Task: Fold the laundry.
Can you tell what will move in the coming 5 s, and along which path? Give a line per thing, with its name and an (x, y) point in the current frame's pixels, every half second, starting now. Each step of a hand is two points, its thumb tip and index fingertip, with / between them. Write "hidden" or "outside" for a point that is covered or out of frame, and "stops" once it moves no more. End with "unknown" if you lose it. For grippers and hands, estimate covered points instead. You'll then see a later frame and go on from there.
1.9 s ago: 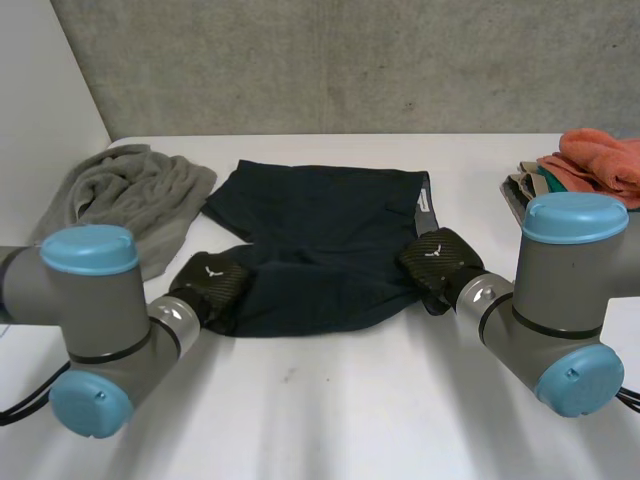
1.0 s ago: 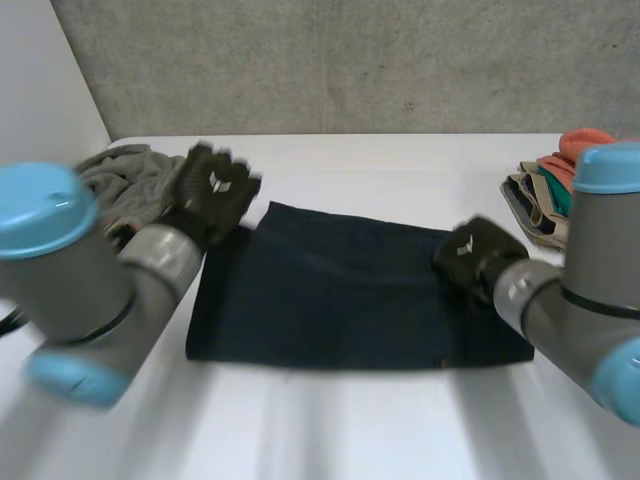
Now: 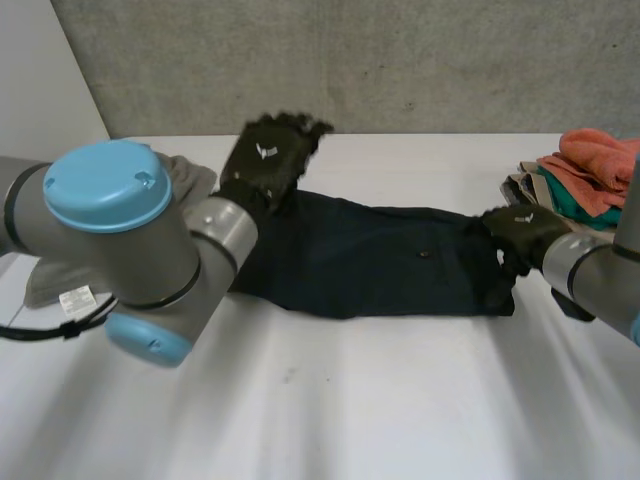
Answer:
dark navy shorts: (362, 258) (369, 265) (377, 273) (378, 278) (378, 278) (378, 278) (365, 275) (470, 224) (574, 173) (596, 162) (597, 161)
left robot hand: (290, 212)/(332, 129) (285, 221)/(320, 127) (279, 229)/(308, 125) (335, 241)/(368, 146) (345, 272)/(374, 204) (359, 230)/(420, 130) (399, 262)/(480, 157) (401, 238)/(480, 125) (403, 215)/(479, 92) (425, 208)/(508, 74) (341, 123)/(400, 22)
right robot hand: (493, 303)/(468, 230) (413, 299)/(388, 241) (334, 296)/(307, 253) (406, 280)/(371, 209) (452, 278)/(424, 198) (437, 325)/(402, 245) (402, 315)/(380, 250) (509, 256)/(494, 201) (617, 197)/(607, 153) outside outside

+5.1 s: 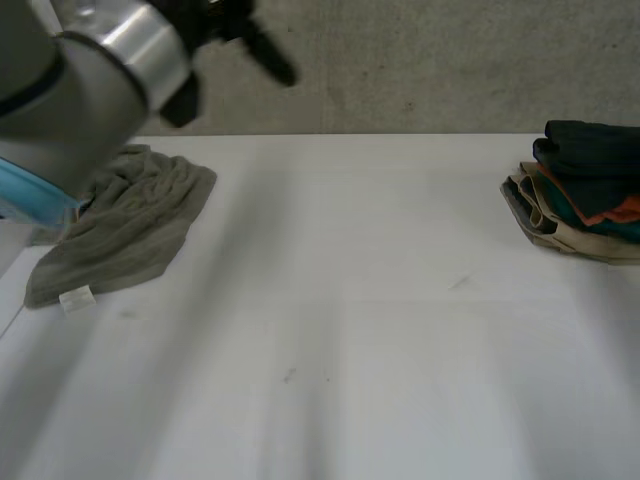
grey towel: (122, 220) (122, 220) (135, 215) (155, 208) (169, 203) (173, 204) (182, 188) (303, 256) (343, 276) (348, 273) (352, 267)
left robot hand: (291, 81)/(335, 0) (166, 205)/(195, 141) (187, 243)/(210, 194) (307, 226)/(327, 188) (335, 217)/(357, 182) (229, 224)/(254, 173) (199, 153)/(214, 116) (408, 257)/(443, 178) (286, 289)/(322, 202) (245, 306)/(269, 247) (290, 285)/(302, 260)
right robot hand: outside (480, 326)/(436, 241) (488, 321)/(445, 234) (500, 314)/(461, 224) (508, 311)/(470, 220) (508, 318)/(471, 226) (508, 319)/(471, 228) (553, 296)/(529, 206) (533, 325)/(509, 229) (509, 331)/(484, 263) (518, 303)/(498, 272)

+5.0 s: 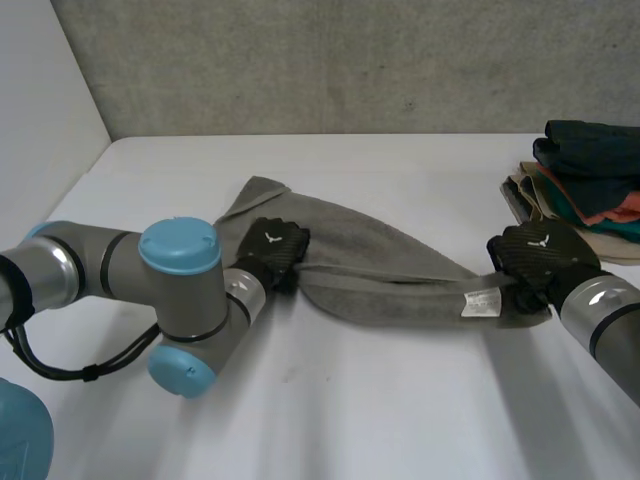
grey towel: (352, 267) (350, 182) (312, 175) (300, 247) (306, 253) (310, 238) (309, 194) (335, 158) (350, 236) (325, 90) (336, 248)
left robot hand: (290, 285)/(302, 260) (245, 152)/(258, 125) (238, 182)/(253, 150) (225, 293)/(245, 241) (190, 273)/(206, 235) (168, 258)/(182, 228) outside (70, 45)/(92, 20) (128, 168)/(147, 145) (105, 68)/(120, 42) (156, 291)/(173, 262)
right robot hand: (518, 303)/(498, 272) (515, 160)/(496, 130) (469, 160)/(445, 115) (481, 278)/(457, 243) (509, 296)/(465, 231) (513, 296)/(467, 221) (482, 275)/(459, 220) (580, 160)/(564, 125) (565, 162)/(541, 135) (554, 55)/(541, 28) (512, 282)/(493, 259)

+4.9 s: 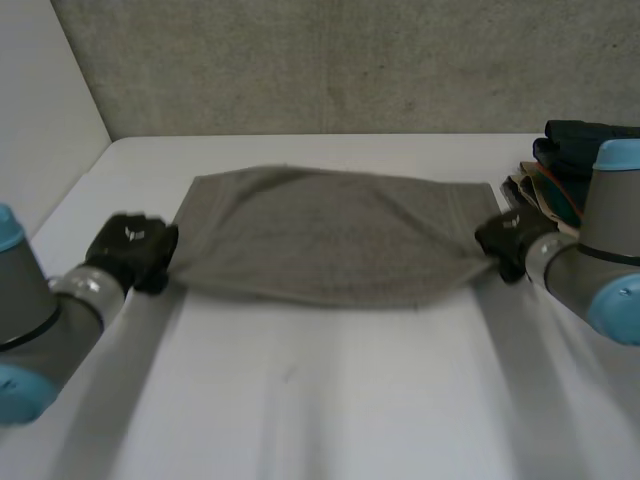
grey towel: (335, 235) (340, 298) (355, 270) (355, 271) (375, 276) (442, 295) (378, 291) (390, 293) (362, 302) stops
left robot hand: (158, 287)/(174, 260) (148, 305)/(171, 271) (222, 210)/(245, 171) (220, 231)/(248, 167) (215, 246)/(248, 161) (206, 242)/(240, 152) (213, 243)/(247, 150) (229, 249)/(266, 156) (257, 237)/(293, 136) (315, 324)/(336, 237) (348, 258)/(402, 159)
right robot hand: (504, 275)/(486, 252) (546, 310)/(521, 285) (511, 243)/(496, 203) (529, 279)/(514, 244) (544, 307)/(528, 277) outside (387, 301)/(340, 222) (491, 268)/(475, 220) (368, 319)/(314, 237) (396, 335)/(361, 260) (398, 345)/(352, 264)

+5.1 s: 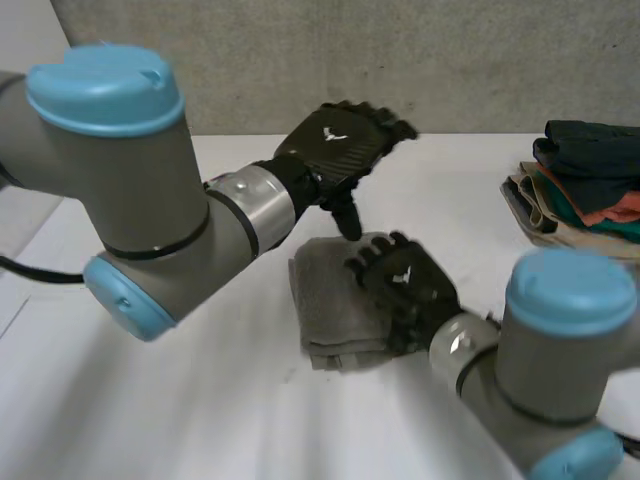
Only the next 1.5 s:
grey towel: (362, 302) (355, 299) (361, 240) (422, 130)
left robot hand: (353, 237)/(416, 134) (395, 275)/(483, 174) (385, 247)/(474, 142) (375, 186)/(462, 55)
right robot hand: (397, 347)/(348, 264) (386, 353)/(349, 274) (390, 261)/(363, 212) (450, 118)/(430, 72)

